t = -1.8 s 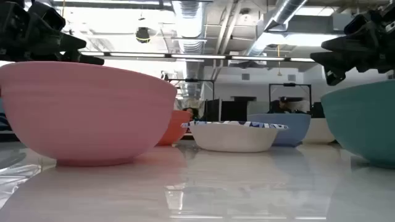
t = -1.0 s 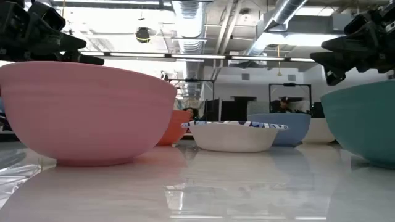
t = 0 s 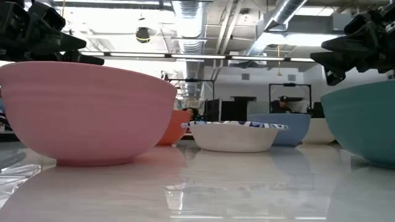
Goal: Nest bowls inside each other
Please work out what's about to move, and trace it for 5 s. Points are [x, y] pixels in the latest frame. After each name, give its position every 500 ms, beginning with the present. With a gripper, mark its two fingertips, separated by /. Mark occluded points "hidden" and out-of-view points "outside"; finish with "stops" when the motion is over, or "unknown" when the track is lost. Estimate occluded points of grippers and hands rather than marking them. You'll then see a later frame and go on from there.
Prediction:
robot's left gripper: [104, 62]/[88, 45] [106, 58]/[93, 44] [104, 32]/[91, 16] [102, 20]/outside outside outside outside [107, 2]/outside [101, 15]/outside [97, 23]/[90, 6] [96, 24]/[90, 7]
robot's right gripper: [322, 49]/[311, 60] [322, 49]/[311, 60] [319, 38]/[309, 49] outside/[316, 12] outside/[314, 11] outside outside [231, 32]/[233, 41] [219, 93]/[221, 97] [213, 126]/[215, 129] [216, 136]/[217, 136]

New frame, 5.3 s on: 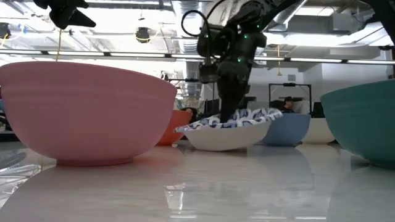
blue-patterned paper bowl: [228, 131] [190, 111] [151, 92] [112, 72] hidden hidden hidden hidden hidden hidden hidden
robot's left gripper: [96, 26]/[89, 9] [90, 39]/[88, 29] [84, 46]/[86, 40] [81, 44]/[84, 38] [80, 46]/[83, 40] [80, 46]/[83, 40] [80, 48]/[81, 40] [74, 54]/[73, 47] [74, 54]/[72, 46] [74, 54]/[72, 45] [76, 51]/[75, 43]
robot's right gripper: [220, 125]/[220, 125] [217, 79]/[217, 80] [163, 41]/[163, 41] [139, 74]/[139, 75] [129, 103]/[129, 103] [126, 102]/[130, 105] [122, 89]/[130, 99] [200, 56]/[206, 64] [293, 8]/[297, 17] outside outside

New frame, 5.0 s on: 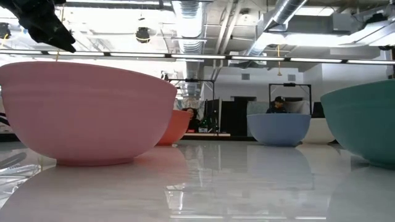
teal bowl: [364, 122] [364, 122] [364, 122] [363, 122] [362, 122] [359, 122] [354, 123] stops
robot's right gripper: outside outside outside outside outside outside outside outside [170, 53]/[170, 53] [134, 78]/[134, 78] [137, 103]/[138, 104]

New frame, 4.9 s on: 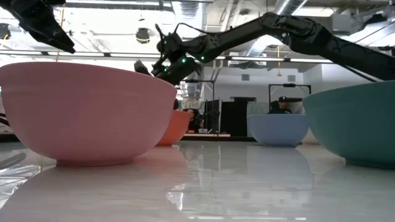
robot's left gripper: [76, 52]/[74, 46] [76, 52]/[74, 46] [75, 52]/[73, 46] [75, 52]/[73, 46] [75, 52]/[74, 46] [76, 52]/[74, 45] [76, 51]/[77, 46] [76, 52]/[76, 46] [77, 50]/[73, 43] [94, 13]/outside [97, 4]/outside
robot's right gripper: [134, 101]/[135, 101] [134, 102]/[141, 108] [136, 101]/[146, 110] [145, 103]/[148, 105] [142, 105]/[143, 105] [138, 106]/[139, 106] [129, 98]/[130, 99] [130, 107]/[131, 107] [179, 52]/[179, 52] outside outside

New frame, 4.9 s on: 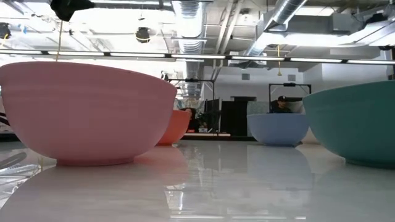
small cream bowl: [317, 131] [317, 131] [317, 131] [317, 131] [317, 131] [317, 131] [314, 121] [273, 81] hidden hidden hidden
robot's left gripper: [96, 5]/outside [97, 21]/[88, 3] [97, 28]/[89, 12] [100, 37]/[95, 22] [99, 44]/[94, 31] [98, 45]/[93, 31] [98, 45]/[94, 32] [98, 29]/[91, 12] [91, 29]/[82, 11] [84, 36]/[76, 22] [81, 42]/[74, 30]
robot's right gripper: outside [292, 25]/[293, 28] [298, 51]/[300, 56] [309, 81]/[314, 81] [311, 110]/[319, 105] [311, 121]/[319, 115] [319, 129]/[320, 128] [267, 80]/[268, 80] [172, 32]/[172, 32] [107, 62]/[108, 62] [96, 98]/[101, 98]

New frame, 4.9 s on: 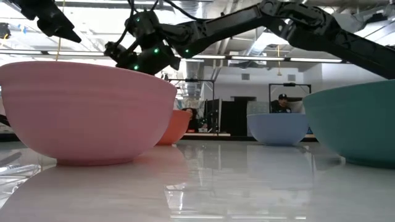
robot's left gripper: [81, 42]/[74, 29] [79, 44]/[73, 32] [72, 37]/[58, 17] [63, 7]/outside [84, 11]/outside [95, 37]/[78, 8] [92, 34]/[70, 2] [89, 14]/outside [89, 21]/outside [91, 34]/[65, 6] [91, 38]/[66, 10]
robot's right gripper: [96, 95]/[98, 95] [92, 92]/[103, 92] [142, 37]/[146, 41] [137, 92]/[139, 95] [146, 100]/[148, 101] [158, 114]/[159, 113] [152, 112]/[155, 110] [149, 107]/[151, 106] [139, 100]/[142, 99] [143, 102]/[146, 102] [142, 102]/[145, 101]

